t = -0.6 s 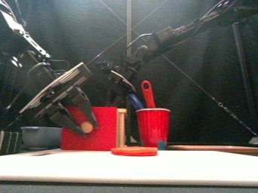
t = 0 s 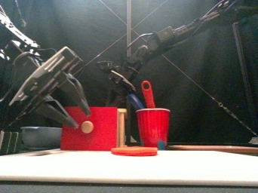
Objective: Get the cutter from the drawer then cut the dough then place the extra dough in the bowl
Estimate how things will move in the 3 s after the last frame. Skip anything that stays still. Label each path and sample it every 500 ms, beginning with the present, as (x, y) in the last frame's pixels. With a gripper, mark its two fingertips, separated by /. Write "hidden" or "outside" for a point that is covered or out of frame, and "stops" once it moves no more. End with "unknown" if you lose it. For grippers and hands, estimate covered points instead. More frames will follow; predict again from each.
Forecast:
left gripper: (77, 127)/(89, 115) (60, 85)/(62, 71) (60, 88)/(61, 77) (58, 91)/(60, 80) (61, 91)/(63, 81) (64, 92)/(66, 82) (65, 92)/(67, 82)
right gripper: (106, 116)/(110, 116) (105, 84)/(108, 85) (95, 99)/(100, 102) (96, 118)/(101, 120) (132, 109)/(136, 111) (167, 101)/(172, 102) (188, 96)/(193, 97)

